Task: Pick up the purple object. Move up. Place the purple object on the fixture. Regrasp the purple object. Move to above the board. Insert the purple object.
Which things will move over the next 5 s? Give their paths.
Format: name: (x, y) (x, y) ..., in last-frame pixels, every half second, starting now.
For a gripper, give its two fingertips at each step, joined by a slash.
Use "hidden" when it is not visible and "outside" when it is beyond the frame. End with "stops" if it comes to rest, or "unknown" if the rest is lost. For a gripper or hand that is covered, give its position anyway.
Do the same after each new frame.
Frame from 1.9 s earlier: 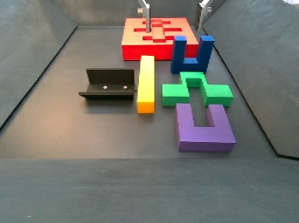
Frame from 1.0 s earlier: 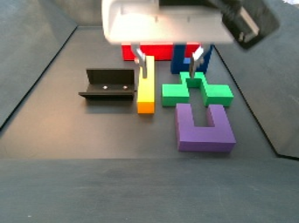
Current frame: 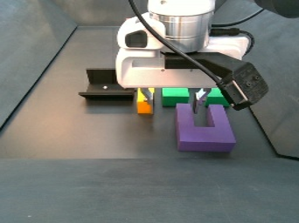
purple U-shaped block: (204, 128) (204, 128) (204, 128) (206, 128) (208, 128) (210, 128) (213, 119) (216, 111) (206, 100) (183, 87) (162, 74)
gripper: (152, 109)/(191, 110) (160, 111)/(198, 112) (163, 114)/(200, 115) (173, 114)/(190, 114) (175, 114)/(191, 114) (177, 114)/(194, 114) (177, 108)/(195, 108) (180, 96)/(199, 96) (171, 89)/(190, 89) (150, 74)/(168, 75) (134, 62)/(151, 64)

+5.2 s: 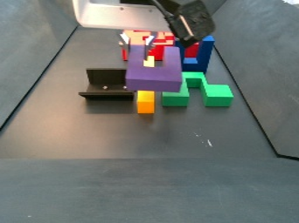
purple U-shaped block: (154, 68) (140, 63) (126, 57) (114, 53) (108, 59) (103, 63) (104, 66) (108, 73) (110, 75) stops
gripper: (127, 57)/(145, 58) (113, 48)/(130, 50) (99, 41)/(116, 43) (90, 36)/(107, 38) (84, 44)/(100, 45) (78, 47)/(93, 48) (80, 50)/(96, 51) (85, 56)/(101, 58) (88, 59)/(103, 60) (76, 53)/(110, 56) (73, 45)/(108, 47)

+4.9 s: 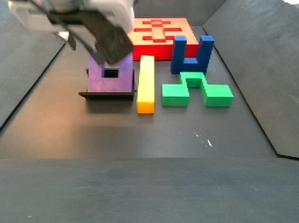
gripper: (73, 46)/(108, 48) (73, 43)/(108, 43) (74, 41)/(108, 40) (75, 40)/(109, 41) (75, 43)/(109, 47) (75, 45)/(110, 49) (78, 49)/(112, 49) (77, 53)/(111, 52) (75, 59)/(109, 58) (75, 65)/(108, 64) (73, 66)/(107, 66)

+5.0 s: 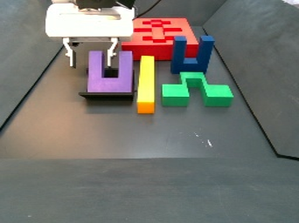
purple U-shaped block: (110, 73) (110, 73) (109, 72) (108, 72) (103, 53) (95, 23) (90, 5) hidden hidden hidden hidden
gripper: (73, 66)/(107, 66) (75, 64)/(109, 65) (86, 65)/(101, 65) (87, 64)/(102, 64) (85, 63)/(100, 64) (72, 24)/(90, 25) outside outside outside outside outside

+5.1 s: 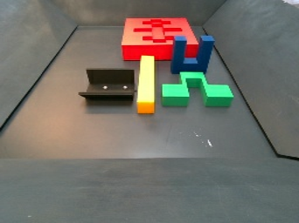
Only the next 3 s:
purple U-shaped block: hidden hidden hidden hidden (156, 5) (158, 9) (158, 14)
gripper: outside outside outside outside outside (141, 2)/(152, 2) (141, 6)/(152, 7)

